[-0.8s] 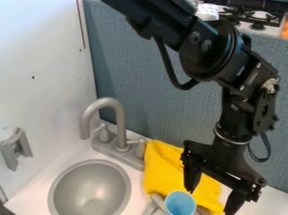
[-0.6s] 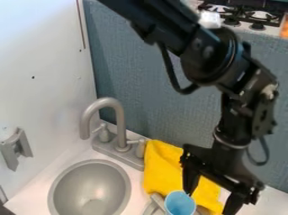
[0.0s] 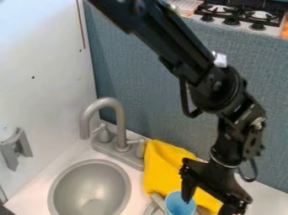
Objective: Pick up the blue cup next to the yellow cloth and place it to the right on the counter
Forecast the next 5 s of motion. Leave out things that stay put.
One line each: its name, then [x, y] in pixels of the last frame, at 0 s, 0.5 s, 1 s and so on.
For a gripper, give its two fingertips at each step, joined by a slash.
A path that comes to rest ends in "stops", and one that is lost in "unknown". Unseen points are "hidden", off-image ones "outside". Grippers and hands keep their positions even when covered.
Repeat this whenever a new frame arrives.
blue cup: [180, 208] [180, 208] [180, 208] [180, 208] [190, 207] [211, 206] hidden hidden hidden hidden hidden
black robot gripper: [186, 203]/[220, 213] [179, 206]/[212, 213] [175, 210]/[205, 213] [179, 213]/[197, 213] [195, 213]/[201, 213] [217, 213]/[223, 213] outside outside outside outside outside

